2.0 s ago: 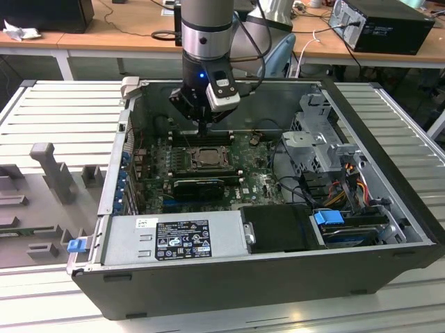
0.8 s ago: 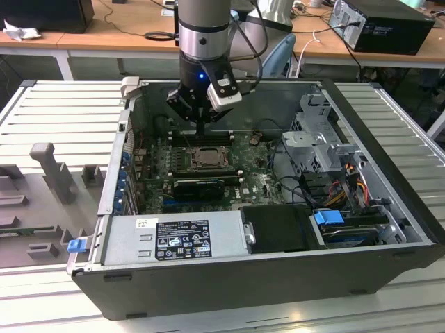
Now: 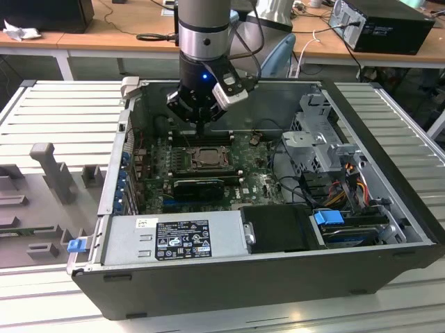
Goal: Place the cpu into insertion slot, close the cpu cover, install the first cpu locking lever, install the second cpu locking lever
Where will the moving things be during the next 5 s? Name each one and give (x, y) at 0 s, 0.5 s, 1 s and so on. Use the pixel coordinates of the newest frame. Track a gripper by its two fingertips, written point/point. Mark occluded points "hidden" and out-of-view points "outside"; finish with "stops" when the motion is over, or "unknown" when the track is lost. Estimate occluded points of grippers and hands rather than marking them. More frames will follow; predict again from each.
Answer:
metal CPU locking lever: (184, 136) (184, 136) (184, 136) (184, 136) (184, 136) (184, 136) (184, 136) (184, 136) (190, 137) (195, 139) (200, 140)
gripper: (199, 137)/(199, 137) (192, 138)/(192, 138) (180, 138)/(179, 138) (174, 139)/(174, 139) (174, 139)/(173, 139) (173, 137)/(173, 137) (173, 134)/(173, 134) (175, 133)/(175, 133) (188, 133)/(188, 133) (203, 133)/(202, 133) (203, 129)/(202, 129)

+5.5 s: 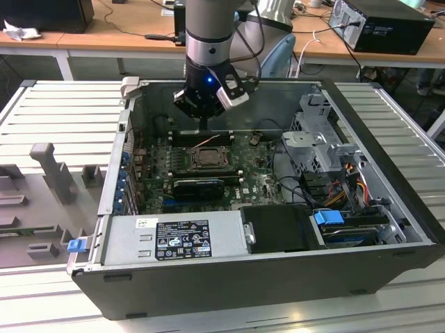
gripper: (203, 130)/(202, 130) (203, 131)/(202, 131) (202, 131)/(202, 131) (203, 130)/(203, 130) (205, 133)/(205, 133) (206, 135)/(206, 135) (207, 137)/(206, 137) (208, 138)/(207, 138) (210, 140)/(209, 140) stops

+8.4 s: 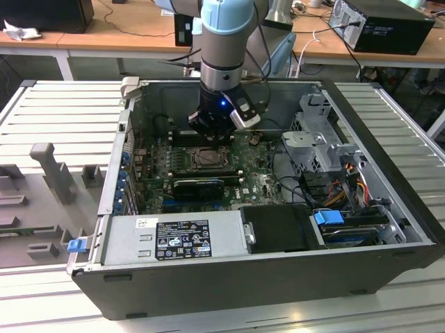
gripper: (214, 147)/(214, 147) (214, 144)/(214, 144) (215, 144)/(214, 144) (215, 145)/(214, 145) (215, 146)/(215, 146) (215, 146)/(215, 146) (215, 142)/(215, 142) (216, 139)/(215, 139) (216, 137)/(216, 137) (217, 142)/(217, 142) (218, 145)/(217, 145)

